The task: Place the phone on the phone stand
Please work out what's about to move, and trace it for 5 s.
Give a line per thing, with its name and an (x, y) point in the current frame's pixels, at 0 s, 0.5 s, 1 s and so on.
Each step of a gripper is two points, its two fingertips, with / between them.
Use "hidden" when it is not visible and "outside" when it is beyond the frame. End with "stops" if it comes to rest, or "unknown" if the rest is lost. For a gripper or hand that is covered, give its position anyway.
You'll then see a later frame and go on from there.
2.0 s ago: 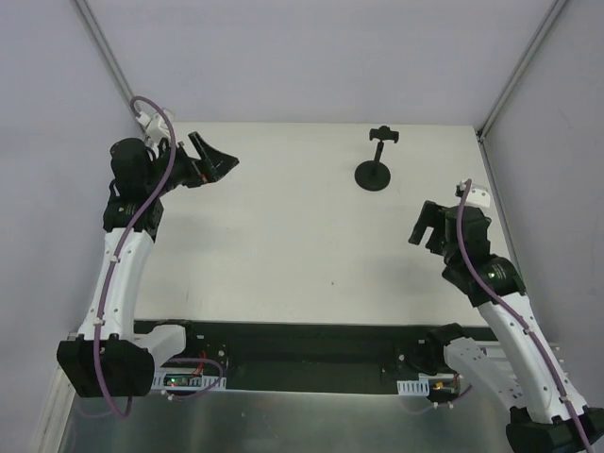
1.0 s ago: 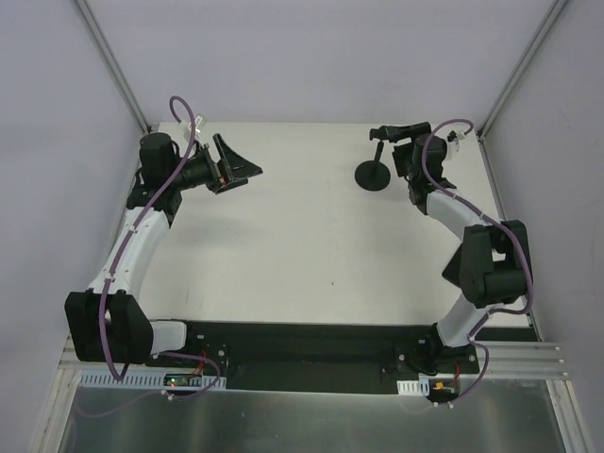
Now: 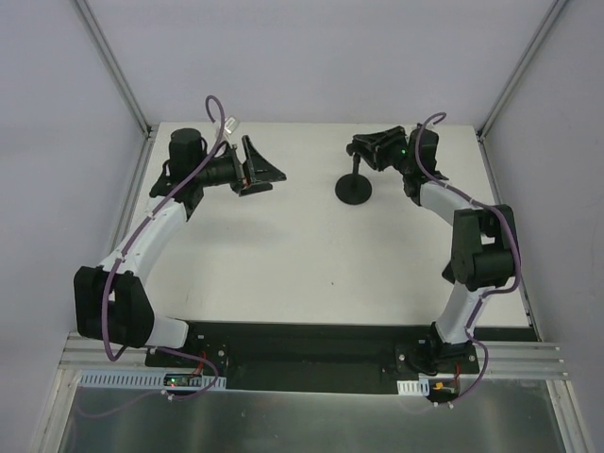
black phone stand: (355, 176) (327, 236) (330, 241) stops
black smartphone: (466, 262) (466, 262) (466, 262) (466, 262) (466, 262) (466, 262) (462, 260) (454, 258) (442, 252) (430, 248) (417, 236)
robot's left gripper: (273, 184)/(284, 174) (283, 190)/(295, 187) (280, 191)/(292, 191) (280, 191)/(291, 191) (283, 193)/(294, 193) stops
robot's right gripper: (355, 137)/(356, 146) (318, 208)/(321, 215) (335, 213)/(346, 227) (444, 214)/(464, 240) (459, 243)/(486, 261) (452, 253)/(480, 270) (451, 256)/(472, 268) (444, 253)/(464, 265) (429, 247)/(449, 258) (420, 243)/(439, 252) (412, 232)/(432, 239)

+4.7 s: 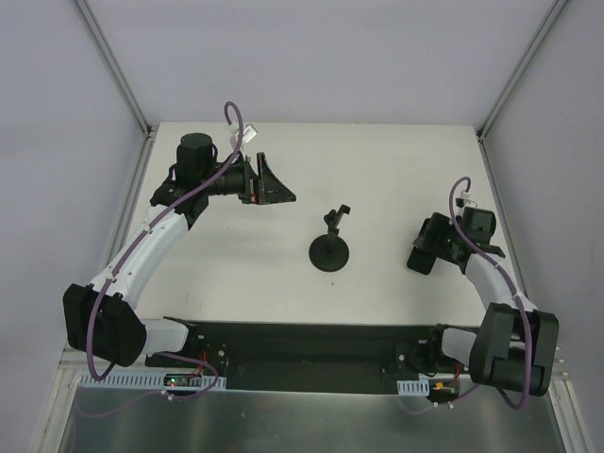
black smartphone: (426, 246) (409, 228) (392, 211) (382, 210) (377, 217) (372, 219) (368, 219) (366, 222) (368, 228) (367, 235) (364, 230)
robot's left gripper: (282, 194)/(295, 195) (296, 188)/(310, 190) (339, 179)/(363, 186) (370, 185)/(387, 191) (383, 202)/(386, 203) (380, 207)/(380, 207) (371, 198)/(371, 198) (370, 202)/(370, 202) (374, 206)/(374, 206) (371, 213)/(372, 218) (369, 216)/(369, 216)
robot's right gripper: (416, 241)/(436, 250) (403, 228)/(423, 232) (378, 206)/(399, 199) (369, 219)/(388, 209) (366, 223)/(384, 212) (362, 230)/(387, 217) (361, 237)/(377, 227) (364, 235)/(367, 228) (360, 244)/(360, 241) (358, 254)/(357, 253) (356, 252)/(356, 249)

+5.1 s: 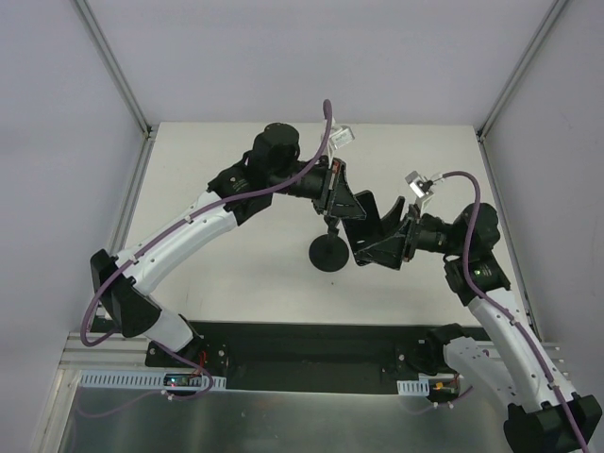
black smartphone: (363, 227) (327, 208) (313, 207) (319, 208) (325, 209) (327, 211) (327, 210) (335, 218) (344, 224) (350, 225) (357, 224)
robot's left gripper: (366, 211)/(366, 211) (325, 194)/(326, 194) (312, 194)/(312, 194) (323, 195)/(323, 195) (326, 195)/(326, 195) (328, 198)/(328, 198) (328, 198)/(328, 198) (332, 201)/(333, 201) (350, 204)/(350, 204) (363, 223)/(363, 223) (370, 218)/(370, 218)
robot's right gripper: (355, 252)/(355, 237) (371, 225)/(395, 216) (358, 213)/(365, 208) (347, 215)/(350, 211) (344, 215)/(347, 212) (345, 213)/(350, 207) (343, 207)/(347, 203) (342, 209)/(345, 206) (343, 209)/(343, 209) (340, 213)/(340, 213) (340, 214)/(340, 214)

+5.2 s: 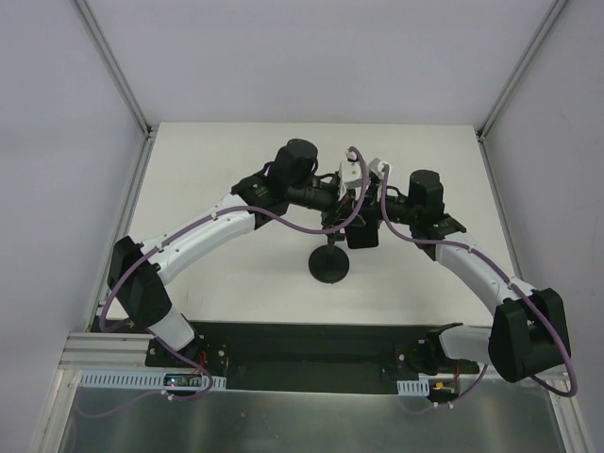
black phone stand: (331, 251) (330, 251) (330, 251) (327, 242) (328, 247) (287, 208) (247, 192) (201, 159) (177, 135) (173, 131) (172, 136)
black smartphone: (361, 223) (357, 223) (354, 223) (331, 221) (327, 228) (291, 188) (244, 170) (189, 134) (162, 109) stops
robot's left gripper: (365, 218)/(365, 218) (364, 217)/(364, 217) (359, 218)/(359, 218) (325, 207)/(325, 207) (332, 214)/(332, 214) (301, 180)/(302, 181) (259, 165)/(259, 165) (184, 117)/(184, 117) (162, 92)/(162, 92) (153, 94)/(153, 94) (153, 97)/(154, 97)
robot's right gripper: (340, 213)/(340, 213) (339, 213)/(339, 213) (339, 214)/(339, 214) (340, 212)/(340, 212) (345, 228)/(348, 227) (359, 237)/(380, 231) (356, 256)/(378, 245) (352, 258)/(373, 246) (357, 245)/(379, 234) stops

